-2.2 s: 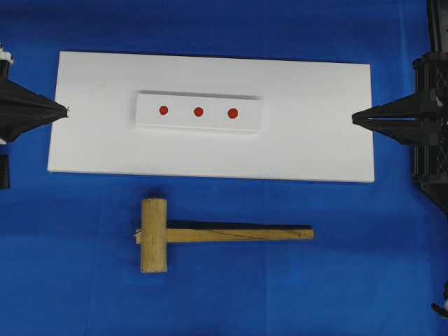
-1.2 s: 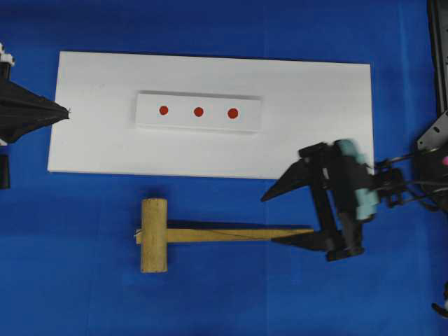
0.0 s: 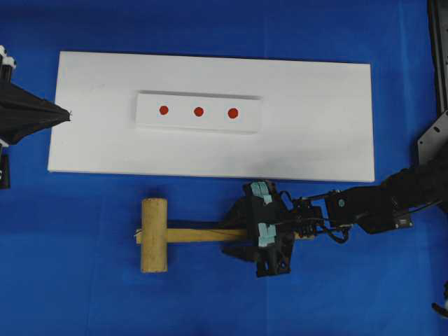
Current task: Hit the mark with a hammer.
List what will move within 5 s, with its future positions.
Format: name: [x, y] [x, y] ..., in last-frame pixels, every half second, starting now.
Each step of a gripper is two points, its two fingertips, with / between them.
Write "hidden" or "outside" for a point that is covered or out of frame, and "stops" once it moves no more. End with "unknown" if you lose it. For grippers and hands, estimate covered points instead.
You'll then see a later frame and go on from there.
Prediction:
wooden mallet: [224, 235] [223, 235] [223, 236] [222, 219] [221, 174] [219, 136] [213, 122] [211, 117] stops
robot's left gripper: [67, 111]/[66, 115] [67, 111]/[66, 114] [68, 112]/[68, 116] [68, 112]/[68, 116] [68, 113]/[68, 117] [69, 114]/[68, 117] [69, 114]/[69, 118] [70, 114]/[70, 117] [75, 88]/[66, 140] [84, 84]/[79, 134] [145, 87]/[146, 135]
robot's right gripper: [224, 252]/[223, 227] [222, 237]/[222, 230] [221, 238]/[220, 230] [229, 234]/[228, 225] [217, 163]/[218, 155] [217, 144]/[218, 136] [210, 119]/[210, 110] [208, 112]/[207, 103] stops

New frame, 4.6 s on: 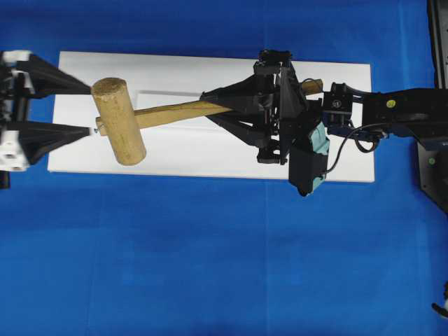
wooden mallet: [209, 115] [209, 115] [209, 117] [206, 119] [202, 122] [201, 125] [202, 126] [202, 126] [202, 127] [205, 128] [213, 128]
robot's left gripper: [95, 84]/[91, 134] [146, 87]/[148, 134] [148, 101]/[148, 128] [148, 104]/[148, 130] [148, 105]/[148, 136] [149, 115]/[147, 147] [150, 115]/[148, 147] [150, 117]/[147, 149] [150, 114]/[147, 150] [145, 101]/[141, 159] [86, 97]/[80, 155]
robot's right gripper: [207, 110]/[207, 102] [207, 111]/[207, 102] [207, 113]/[207, 105] [210, 135]/[204, 87] [223, 142]/[218, 82] [223, 146]/[220, 86] [222, 127]/[222, 119] [222, 126]/[222, 121] [222, 126]/[222, 121] [223, 127]/[223, 122] [240, 129]/[240, 125]

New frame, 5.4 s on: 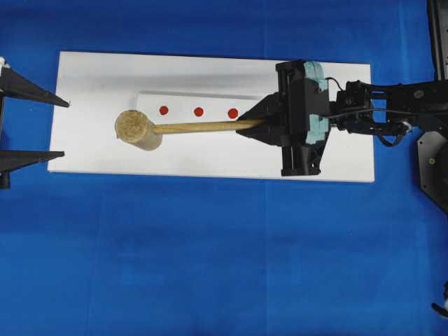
wooden mallet: [221, 128] [226, 118] [231, 108] [236, 97] [251, 104] [265, 111] [282, 107] [300, 95] [302, 122] [297, 107] [278, 101]
robot's right gripper: [239, 128]/[239, 123] [239, 90]/[240, 86] [244, 113]/[245, 109] [249, 104]/[250, 100] [287, 98]/[288, 93] [285, 123]/[286, 119] [289, 110]/[290, 106] [317, 108]/[318, 104] [315, 132]/[316, 128] [312, 114]/[313, 110] [307, 110]/[308, 106]

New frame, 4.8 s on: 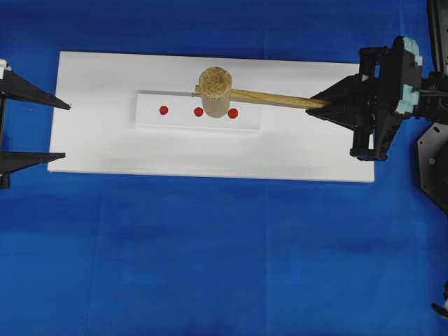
wooden mallet: [294, 98] [255, 104] [218, 110] [213, 110] [212, 110] [211, 112] [210, 115] stops
robot's left gripper: [70, 101]/[65, 158] [71, 100]/[65, 157] [70, 100]/[65, 156] [80, 93]/[76, 149] [130, 87]/[131, 143] [156, 86]/[158, 141] [156, 95]/[158, 131] [156, 101]/[157, 129] [155, 101]/[156, 129] [154, 101]/[156, 128] [148, 113]/[156, 119]
robot's right gripper: [311, 110]/[312, 105] [281, 116]/[281, 112] [233, 116]/[233, 111] [230, 115]/[231, 111] [230, 116]/[230, 112] [229, 117]/[230, 112] [229, 119]/[229, 114] [228, 120]/[229, 115] [226, 127]/[229, 104] [225, 139]/[231, 87] [226, 141]/[230, 88]

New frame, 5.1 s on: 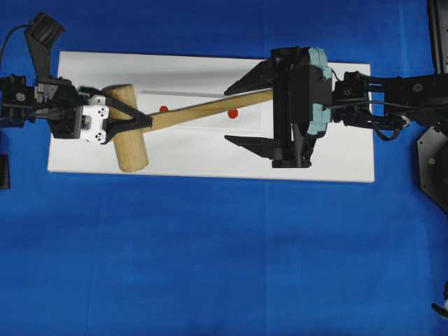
wooden mallet: [211, 118] [212, 135] [213, 139] [214, 141] [213, 141] [213, 139] [222, 133] [233, 131] [231, 155] [228, 178] [227, 199]
robot's left gripper: [147, 117]/[155, 121] [151, 134]/[159, 136] [153, 137]/[160, 139] [154, 140]/[160, 142] [154, 139]/[161, 141] [151, 138]/[164, 142] [122, 138]/[134, 143] [82, 138]/[91, 145] [83, 123]/[89, 147] [86, 93]/[89, 139] [85, 90]/[86, 137]
robot's right gripper: [226, 141]/[230, 88] [226, 144]/[228, 92] [225, 149]/[225, 106] [225, 134]/[225, 127] [225, 134]/[225, 126] [225, 134]/[225, 127] [233, 132]/[233, 125] [248, 131]/[248, 124] [247, 146]/[247, 138] [242, 220]/[241, 212] [236, 237]/[235, 230]

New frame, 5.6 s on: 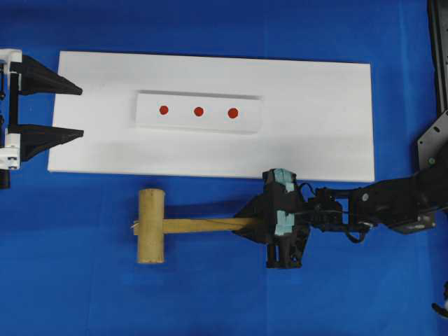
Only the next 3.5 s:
robot's left gripper: [83, 88]/[85, 136] [83, 87]/[85, 134] [82, 85]/[85, 132] [82, 85]/[85, 131] [79, 83]/[82, 130] [77, 83]/[79, 130] [75, 85]/[77, 133] [54, 96]/[48, 152]
robot's right gripper: [234, 228]/[235, 221] [233, 231]/[233, 224] [234, 233]/[235, 227] [236, 254]/[238, 211] [239, 250]/[237, 205] [237, 200]/[238, 154] [250, 138]/[256, 93] [333, 143]/[333, 94]

